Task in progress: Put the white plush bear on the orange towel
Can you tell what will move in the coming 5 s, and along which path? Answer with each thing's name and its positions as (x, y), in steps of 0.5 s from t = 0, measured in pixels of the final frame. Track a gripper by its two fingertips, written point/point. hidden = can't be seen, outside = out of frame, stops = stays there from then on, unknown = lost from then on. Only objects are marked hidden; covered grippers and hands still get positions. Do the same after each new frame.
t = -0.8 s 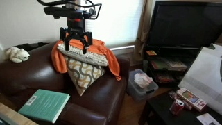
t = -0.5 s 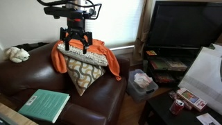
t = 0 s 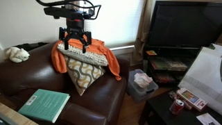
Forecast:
white plush bear: (18, 55) (18, 55) (18, 55) (18, 55) (17, 55) (18, 56) (24, 57) (27, 48) (36, 27) (50, 21) (59, 24)
gripper: (84, 53)/(68, 50) (60, 53)/(43, 53) (27, 49)/(7, 53) (24, 47)/(5, 51) (26, 43)/(11, 47) (24, 53)/(8, 56) (29, 56)/(23, 58) (30, 48)/(27, 49) (37, 24)/(35, 24) (45, 17)/(42, 18) (66, 24)/(64, 25)

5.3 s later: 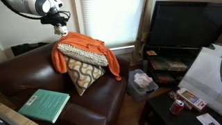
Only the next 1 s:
white plush bear: (61, 30) (68, 30) (69, 35)
gripper: (62, 28)/(60, 29) (69, 29)/(67, 29) (69, 30)/(61, 31)

